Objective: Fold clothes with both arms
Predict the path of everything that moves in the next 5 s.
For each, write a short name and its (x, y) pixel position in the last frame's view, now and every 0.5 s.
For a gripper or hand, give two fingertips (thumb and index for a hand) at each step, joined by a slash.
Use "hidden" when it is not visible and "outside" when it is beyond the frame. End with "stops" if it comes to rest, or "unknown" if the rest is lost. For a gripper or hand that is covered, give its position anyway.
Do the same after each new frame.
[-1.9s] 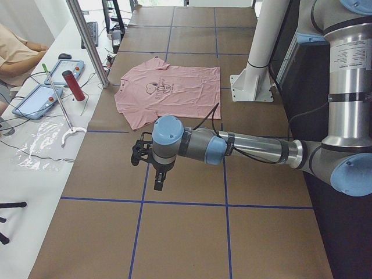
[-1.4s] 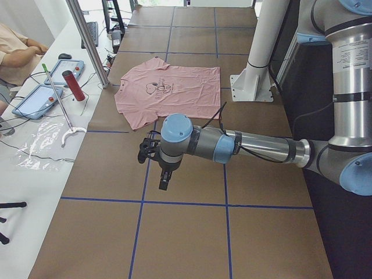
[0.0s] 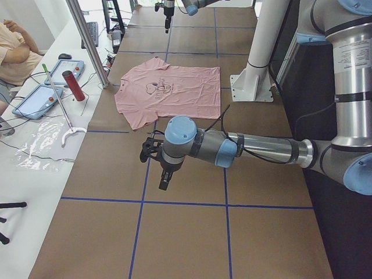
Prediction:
person's hand: (8, 24)/(4, 22) (9, 25)/(5, 24) (11, 25)/(7, 25) (11, 26)/(7, 26) (11, 26)/(6, 26) (13, 26)/(9, 26) (14, 26)/(11, 24) (15, 24)/(11, 21) (15, 23)/(12, 20) stops
robot's left gripper: (163, 186)/(170, 167) (164, 184)/(171, 164) (164, 182)/(171, 162) (164, 181)/(171, 161) (164, 180)/(171, 160) (164, 179)/(171, 159) (164, 178)/(171, 159) (164, 178)/(171, 158) (161, 174)/(169, 154) (152, 150)/(158, 133) (141, 137)/(144, 122)
robot's right gripper: (163, 40)/(166, 35) (156, 53)/(160, 49) (155, 56)/(158, 52) (154, 58)/(157, 55) (155, 59)/(157, 56) (156, 58)/(156, 58) (151, 60)/(152, 59) (149, 66)/(149, 66) (147, 69)/(149, 65) (154, 57)/(157, 53) (167, 39)/(169, 37)

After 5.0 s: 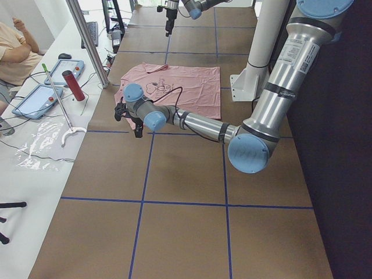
robot's left gripper: (141, 137)/(144, 122) (140, 131)/(141, 119) (137, 132)/(138, 123) (135, 131)/(136, 124) (136, 130)/(136, 126) (134, 122)/(134, 122) (138, 105)/(138, 105) (138, 102)/(138, 102) (139, 103)/(139, 101) (143, 100)/(141, 91) (156, 99)/(155, 89)
robot's right gripper: (167, 38)/(170, 36) (175, 32)/(178, 31) (178, 31)/(180, 30) (178, 31)/(180, 30) (178, 31)/(180, 30) (178, 31)/(180, 30) (177, 31)/(180, 30) (177, 32)/(180, 30) (177, 33)/(179, 31) (179, 43)/(181, 41) (190, 61)/(194, 58)

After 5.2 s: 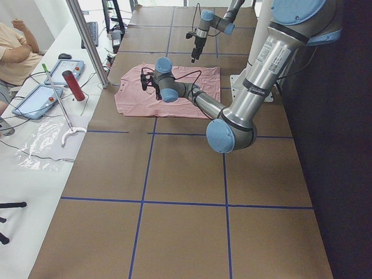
robot's left gripper: (159, 98)/(157, 88) (160, 99)/(159, 89) (161, 100)/(159, 89) (161, 100)/(159, 90) (161, 99)/(159, 89) (174, 97)/(172, 86) (201, 105)/(196, 95) (214, 116)/(210, 107) (219, 120)/(215, 112) (219, 120)/(217, 116) (219, 117)/(219, 117)
robot's right gripper: (197, 65)/(202, 62) (214, 69)/(218, 65) (217, 70)/(222, 66) (218, 70)/(221, 67) (219, 69)/(219, 69) stops

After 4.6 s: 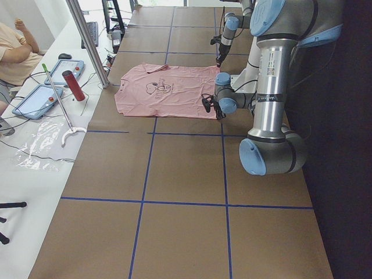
pink T-shirt: (169, 92) (169, 91) (175, 89) (171, 90) (165, 90) (159, 91) (157, 91) stops
robot's left gripper: (219, 119)/(218, 117) (220, 114)/(220, 114) (228, 100)/(228, 100) (212, 99)/(212, 99) (174, 102)/(173, 101) (157, 101)/(157, 101) (142, 106)/(142, 106) (136, 112)/(136, 112) (137, 113)/(137, 113) (136, 111)/(136, 111) (137, 112)/(135, 102)
robot's right gripper: (219, 67)/(219, 67) (218, 66)/(219, 66) (224, 56)/(224, 56) (211, 54)/(211, 54) (183, 56)/(183, 56) (165, 52)/(165, 52) (153, 57)/(153, 57) (148, 61)/(149, 61) (147, 61)/(147, 60) (147, 63)/(149, 61) (146, 62)/(152, 57)

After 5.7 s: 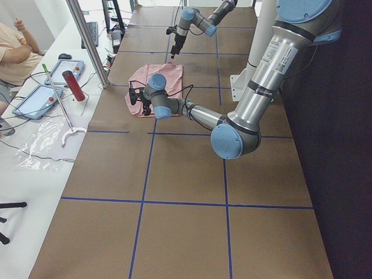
pink T-shirt: (155, 91) (155, 91) (155, 91) (155, 91) (156, 91) (165, 87) (185, 81) (201, 77) stops
robot's left gripper: (144, 113)/(141, 99) (145, 112)/(142, 98) (145, 113)/(142, 99) (145, 113)/(142, 99) (145, 112)/(142, 98) (145, 108)/(143, 94) (150, 101)/(147, 86) (171, 94)/(167, 80) (195, 97)/(190, 86) (200, 103)/(196, 96) (199, 105)/(195, 99)
robot's right gripper: (173, 59)/(179, 55) (179, 64)/(182, 61) (181, 67)/(184, 64) (181, 68)/(184, 66) (182, 66)/(182, 66) (195, 58)/(195, 58) (226, 53)/(226, 53) (235, 54)/(237, 51) (218, 50)/(223, 48) (207, 50)/(213, 48) (206, 51)/(212, 50)

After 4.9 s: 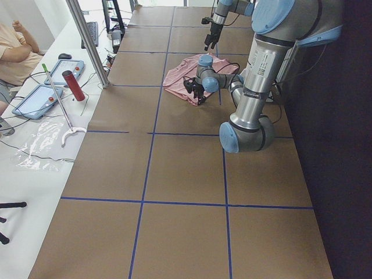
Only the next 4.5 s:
pink T-shirt: (201, 77) (201, 77) (196, 79) (188, 83) (181, 87) (178, 89) (176, 91) stops
robot's left gripper: (199, 105)/(195, 98) (198, 105)/(196, 102) (195, 105)/(195, 105) (174, 101)/(174, 101) (139, 99)/(139, 99) (140, 96)/(139, 91) (151, 93)/(149, 84) (153, 93)/(151, 84) stops
robot's right gripper: (206, 51)/(212, 49) (206, 51)/(212, 50) (206, 51)/(212, 50) (205, 51)/(211, 49) (204, 51)/(210, 49) (201, 58)/(208, 56) (202, 72)/(208, 69) (204, 79)/(210, 75) stops

